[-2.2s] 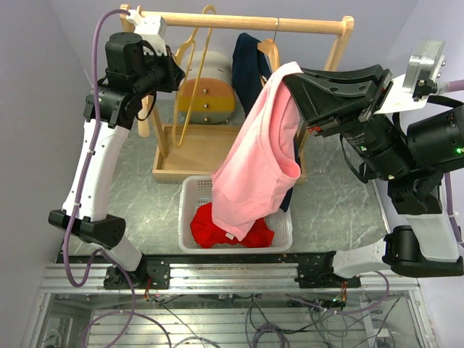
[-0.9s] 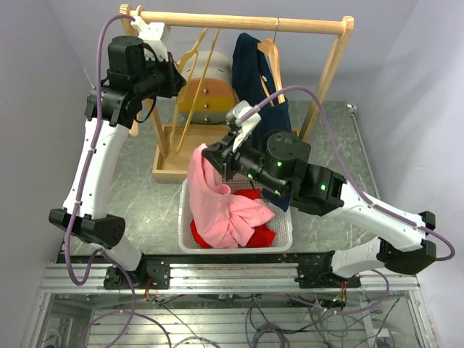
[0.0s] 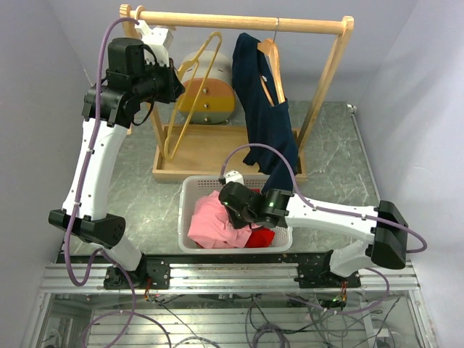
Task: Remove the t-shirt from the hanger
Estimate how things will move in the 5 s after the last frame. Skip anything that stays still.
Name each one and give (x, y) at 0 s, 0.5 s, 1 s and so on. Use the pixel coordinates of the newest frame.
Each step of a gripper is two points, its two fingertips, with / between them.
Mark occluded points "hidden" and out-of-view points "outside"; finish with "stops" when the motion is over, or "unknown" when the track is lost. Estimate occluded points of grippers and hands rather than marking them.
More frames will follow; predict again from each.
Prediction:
yellow hanger: (191, 91) (191, 92) (190, 98) (188, 102) (186, 108) (181, 110) (174, 100) (179, 96) (182, 88) (186, 76) (177, 78)
robot's left gripper: (184, 89)/(184, 89) (184, 89)/(184, 89) (183, 94)/(183, 94) (183, 98)/(184, 98) (185, 100)/(185, 100) (184, 96)/(184, 96) (179, 80)/(179, 80) (183, 76)/(183, 76) (176, 65)/(177, 66) (184, 57)/(184, 57) (176, 62)/(191, 62)
robot's right gripper: (230, 220)/(233, 218) (215, 178)/(229, 171) (224, 83)/(233, 81) (210, 53)/(217, 51) (208, 56)/(215, 54) (210, 63)/(217, 61) (216, 70)/(226, 67) (243, 67)/(257, 63) (261, 85)/(275, 81) (265, 94)/(279, 90) (282, 96)/(297, 94)

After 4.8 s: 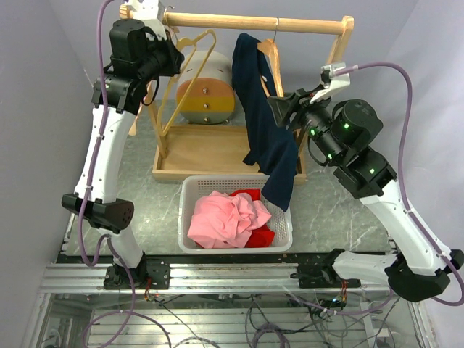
navy t-shirt: (268, 125) (268, 125) (268, 125) (266, 127) (264, 130) (264, 130) (265, 121) (258, 118) (245, 129) (239, 142) (238, 147)
yellow hanger: (186, 75) (169, 79) (182, 77) (180, 79) (179, 80) (181, 78) (179, 76) (181, 78) (181, 79) (179, 79) (177, 79)
brown wooden hanger: (269, 75) (269, 75) (269, 75) (267, 75) (267, 76) (265, 75) (271, 74) (262, 71) (246, 84) (238, 104) (236, 113)
pale curved wooden hanger: (144, 67) (143, 68) (144, 68) (151, 69) (156, 68) (158, 68) (157, 68) (154, 68) (152, 69) stops
robot's left gripper: (183, 57)/(183, 57) (164, 58)/(189, 58) (191, 54)/(217, 61) (237, 63)/(261, 72) (259, 56)/(282, 65) (272, 70)/(282, 74) (275, 70)/(277, 70) (264, 61)/(266, 62) (245, 68)/(247, 69) (236, 106)/(238, 107) (237, 106)/(239, 107)
robot's right gripper: (270, 97)/(284, 93) (293, 94)/(306, 95) (297, 91)/(309, 92) (284, 93)/(295, 93) (272, 97)/(283, 97) (269, 100)/(279, 99) (271, 104)/(282, 104) (274, 105)/(284, 105) (273, 105)/(285, 104) (261, 98)/(279, 98) (249, 101)/(266, 101)

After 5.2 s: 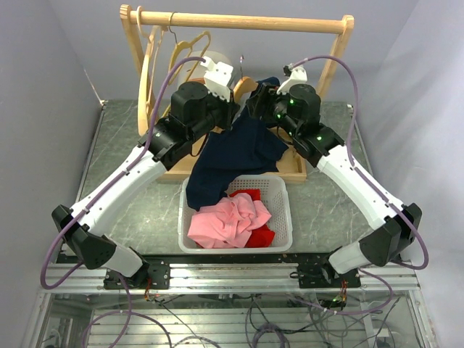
navy t-shirt: (238, 146) (237, 148) (233, 149) (224, 152) (219, 157) (216, 165) (212, 181) (211, 185) (211, 187) (214, 182) (227, 159)
brown wooden hanger: (236, 112) (236, 116) (231, 118) (227, 126) (227, 129) (227, 120) (230, 101) (227, 87) (222, 70) (214, 73) (211, 78)
robot's left gripper: (237, 106)/(239, 107) (236, 109)/(238, 110) (230, 116)/(232, 117) (223, 126)/(225, 128) (219, 130)/(221, 132) (216, 126)/(218, 127) (230, 97)/(232, 98) (228, 68)/(230, 69) (223, 61)/(225, 61) (217, 65)/(219, 66) (187, 67)/(215, 74)
robot's right gripper: (248, 101)/(264, 101) (259, 101)/(260, 101) (286, 82)/(287, 83) (295, 86)/(297, 86) (292, 104)/(293, 104) (290, 115)/(291, 115) (238, 135)/(240, 134) (243, 145)/(244, 144) (243, 146)/(245, 145) (247, 139)/(249, 139) (262, 93)/(264, 92)

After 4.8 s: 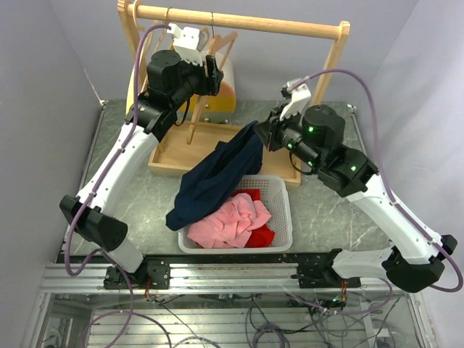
navy t-shirt: (215, 178) (243, 135) (257, 135) (285, 185) (251, 173) (237, 206) (236, 214) (236, 217) (238, 217) (238, 213) (239, 212)
robot's left gripper: (203, 69)/(223, 75) (164, 67)/(195, 74) (169, 78)/(199, 86) (171, 82)/(199, 92) (178, 88)/(205, 98) (181, 90)/(207, 102) (184, 95)/(209, 108) (162, 108)/(190, 114) (158, 132)/(185, 134) (149, 154)/(175, 152) (149, 166)/(174, 162)
robot's right gripper: (255, 125)/(256, 125) (262, 54)/(263, 53) (285, 35)/(286, 32) (337, 62)/(338, 59) (243, 88)/(244, 86) (246, 144)/(246, 143) (247, 194)/(248, 194) (235, 221)/(236, 221) (237, 231)/(238, 231) (239, 214)/(250, 211) (256, 185)/(270, 182)

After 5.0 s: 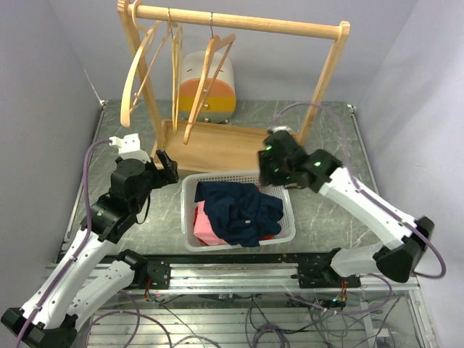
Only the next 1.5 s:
robot's left gripper: (149, 167)/(174, 162) (153, 168)/(177, 163) (157, 182)/(180, 176) (160, 180)/(183, 173)
robot's right gripper: (261, 180)/(275, 178) (344, 161)/(356, 168) (349, 165)/(367, 177) (350, 164)/(369, 177)

